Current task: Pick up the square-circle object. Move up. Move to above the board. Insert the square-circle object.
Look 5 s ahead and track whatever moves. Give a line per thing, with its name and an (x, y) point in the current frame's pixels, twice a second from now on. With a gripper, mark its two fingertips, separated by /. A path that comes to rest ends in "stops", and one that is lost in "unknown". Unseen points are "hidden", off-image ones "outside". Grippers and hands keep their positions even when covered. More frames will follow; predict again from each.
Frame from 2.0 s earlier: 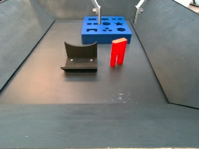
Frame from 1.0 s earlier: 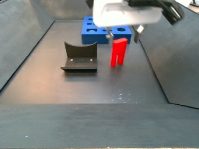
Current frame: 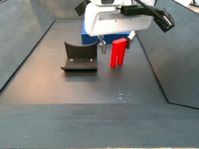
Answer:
red two-pronged peg: (118, 52) (118, 52) (118, 52) (118, 53) (118, 44) (118, 34) (118, 24) hidden hidden hidden hidden
gripper: (105, 52)/(126, 48) (109, 54)/(128, 49) (115, 53)/(123, 50) (114, 54)/(123, 51) (115, 53)/(123, 51) (115, 41)/(125, 39) (113, 27)/(123, 26) (112, 3)/(124, 3) outside outside outside

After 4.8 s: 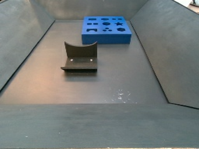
red two-pronged peg: hidden hidden hidden hidden hidden (110, 1) (109, 3) (113, 3) (115, 4) (116, 5) (116, 5)
gripper: outside outside outside outside outside outside (105, 2)/(112, 2) outside (111, 3)/(118, 3) (112, 3)/(119, 2) (113, 3)/(119, 3)

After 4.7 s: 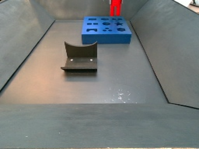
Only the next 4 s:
red two-pronged peg: (116, 5) (116, 6) (117, 7) (117, 8) (118, 8) (118, 10) (118, 12) (118, 14) (118, 15)
gripper: (112, 3)/(119, 3) (113, 3)/(119, 3) (113, 4)/(120, 4) (114, 6)/(120, 6) (114, 7)/(121, 7) (115, 8)/(121, 8) (114, 11)/(121, 11) (115, 13)/(122, 12) (113, 14)/(119, 14)

